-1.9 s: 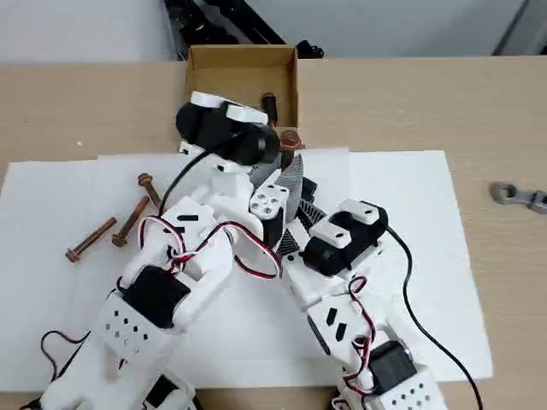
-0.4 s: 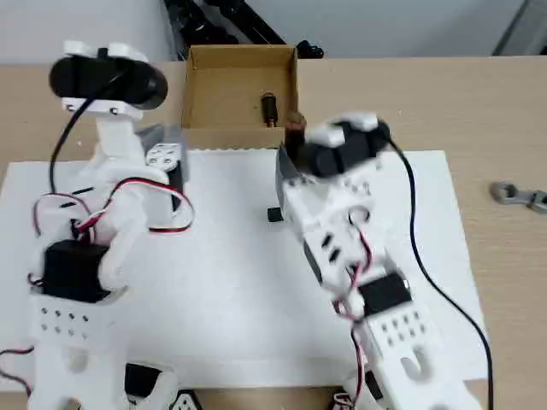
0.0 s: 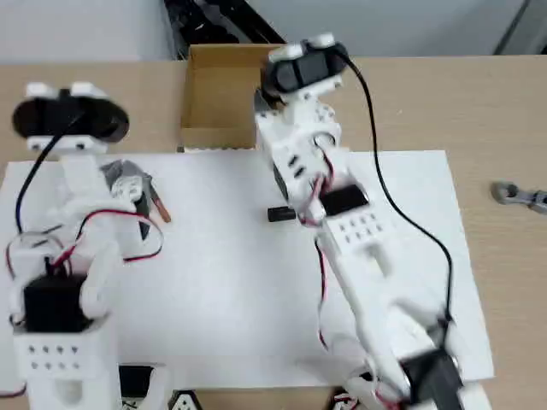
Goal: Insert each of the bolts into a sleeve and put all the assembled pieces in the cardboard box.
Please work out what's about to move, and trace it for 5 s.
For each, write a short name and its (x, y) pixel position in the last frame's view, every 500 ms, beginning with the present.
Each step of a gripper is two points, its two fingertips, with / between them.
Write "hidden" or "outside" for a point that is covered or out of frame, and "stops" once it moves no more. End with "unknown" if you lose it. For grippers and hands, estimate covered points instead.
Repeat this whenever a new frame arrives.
black sleeve: hidden (274, 67) (271, 88) hidden hidden (285, 97) stops
rusty bolt: hidden hidden hidden hidden (91, 240) hidden (91, 240) (90, 238) (88, 235) (78, 221) (75, 210)
left gripper: (119, 161)/(129, 162) (109, 187)/(121, 187) (109, 187)/(121, 187) (98, 194)/(112, 197) (86, 201)/(104, 207) (79, 213)/(100, 226) (78, 225)/(95, 242) (81, 230)/(94, 243) (83, 230)/(94, 239) (74, 217)/(84, 224) (69, 210)/(81, 215)
right gripper: (258, 91)/(280, 86) (265, 68)/(285, 66) (262, 91)/(280, 87) (273, 94)/(291, 91) (284, 98)/(302, 96) (294, 120)/(314, 118) (298, 135)/(319, 133) (298, 135)/(319, 133) (298, 135)/(319, 133) (298, 135)/(319, 133) (299, 140)/(319, 138)

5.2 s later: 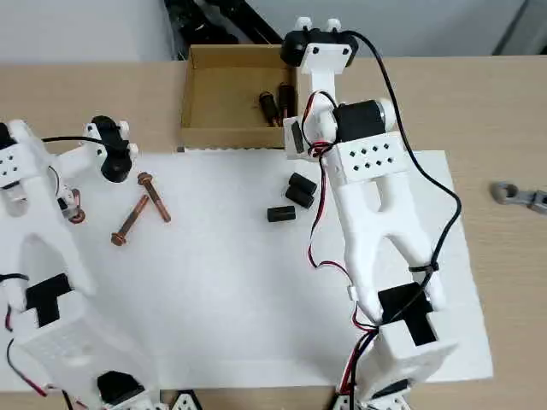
rusty bolt: (75, 206) (82, 203) (89, 218) (122, 214) (131, 205) (128, 200) (127, 197) (127, 193) (127, 192) stops
left gripper: (68, 208)/(80, 212) (74, 206)/(86, 209) (81, 214)/(92, 221) (107, 211)/(113, 225) (114, 200)/(120, 220) (100, 202)/(117, 199) (96, 209)/(113, 191) (103, 211)/(109, 195) (95, 199)/(115, 170) (93, 192)/(119, 154) (110, 200)/(122, 169)
right gripper: (299, 142)/(320, 140) (299, 142)/(320, 140) (289, 147)/(309, 144) (288, 147)/(309, 144) (288, 147)/(309, 144) (287, 148)/(308, 145) (286, 150)/(307, 147) (285, 151)/(306, 149) (285, 156)/(306, 153) stops

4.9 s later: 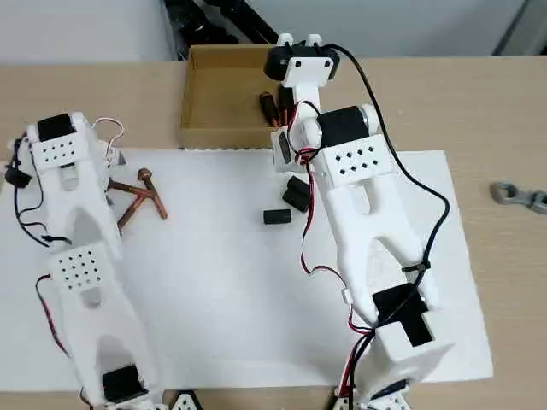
rusty bolt: (126, 188) (126, 189) (111, 184) (89, 172) (63, 163) (37, 166) (8, 168) (3, 194) stops
left gripper: (110, 202)/(122, 167) (111, 190)/(119, 177) (96, 181)/(105, 171) (74, 166)/(85, 158) (50, 156)/(61, 149) (25, 160)/(40, 154) (2, 159)/(18, 154) (0, 177)/(12, 172) stops
right gripper: (285, 161)/(306, 157) (285, 161)/(306, 157) (285, 161)/(306, 157) (282, 163)/(303, 160) (276, 175)/(296, 170) (270, 207)/(288, 191) (272, 221)/(285, 195) (273, 228)/(283, 201) (273, 229)/(280, 205) (274, 228)/(279, 209) (273, 223)/(279, 207)

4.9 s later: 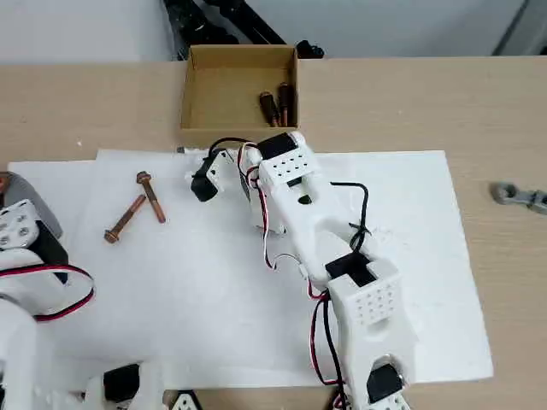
rusty bolt: (3, 196) (3, 196) (4, 196) (41, 168) (112, 146) (170, 129) (200, 124) (217, 126) (231, 126) (236, 125) (241, 127)
black sleeve: hidden hidden (263, 108) (309, 149) (326, 180) (301, 174) (272, 168) (261, 178) (252, 186) (253, 187) hidden
left gripper: (0, 179)/(13, 173) (0, 179)/(13, 173) (0, 179)/(15, 174) (27, 161)/(52, 155) (99, 137)/(125, 131) (158, 120)/(185, 111) (189, 117)/(216, 104) (206, 119)/(233, 102) (221, 120)/(248, 101) (226, 119)/(253, 100) (230, 119)/(257, 102)
right gripper: (274, 225)/(279, 208) (267, 215)/(277, 200) (256, 124)/(276, 115) (292, 155)/(324, 149) (311, 184)/(339, 177) (286, 177)/(312, 169) (258, 171)/(282, 160) (248, 183)/(269, 165) (240, 192)/(259, 170) (241, 195)/(261, 174) (244, 196)/(264, 176)

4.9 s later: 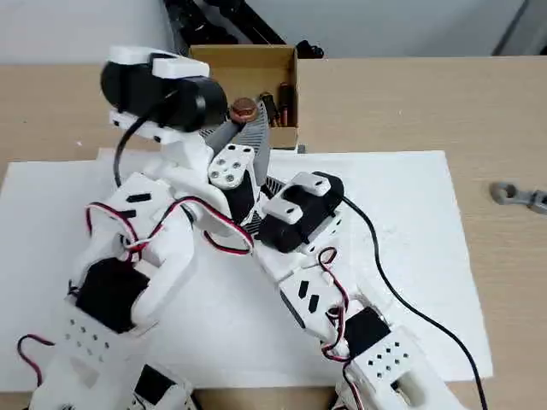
rusty bolt: (244, 127) (228, 124) (231, 129) (233, 133) (236, 138) (237, 140) (247, 144) hidden hidden hidden (255, 128)
left gripper: (233, 120)/(261, 102) (216, 112)/(243, 100) (220, 116)/(247, 106) (223, 119)/(249, 109) (226, 122)/(251, 113) (227, 129)/(253, 120) (238, 138)/(263, 128) (240, 138)/(267, 134) (238, 136)/(270, 139) (212, 123)/(242, 128) (119, 113)/(134, 113)
right gripper: (244, 196)/(265, 177) (241, 196)/(259, 174) (242, 196)/(260, 175) (242, 196)/(261, 176) (242, 196)/(261, 176) (242, 196)/(262, 176) (244, 196)/(264, 176) (243, 196)/(263, 176) (242, 196)/(262, 175) (240, 192)/(261, 174) (243, 130)/(265, 120)

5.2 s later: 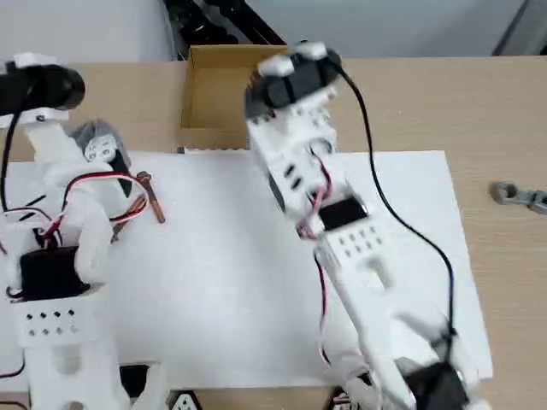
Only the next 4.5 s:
black sleeve: hidden (259, 61) (258, 84) hidden (254, 106) stops
left gripper: (89, 123)/(102, 121) (62, 160)/(74, 158) (62, 160)/(74, 158) (60, 167)/(79, 166) (74, 174)/(97, 168) (109, 180)/(132, 172) (132, 189)/(153, 173) (137, 193)/(157, 176) (139, 196)/(158, 180) (140, 198)/(158, 184)
right gripper: (247, 95)/(268, 85) (247, 59)/(269, 54) (249, 85)/(269, 81) (248, 91)/(273, 86) (272, 94)/(297, 90) (301, 140)/(325, 138) (312, 172)/(336, 169) (308, 179)/(332, 175) (303, 181)/(327, 177) (297, 183)/(321, 179)

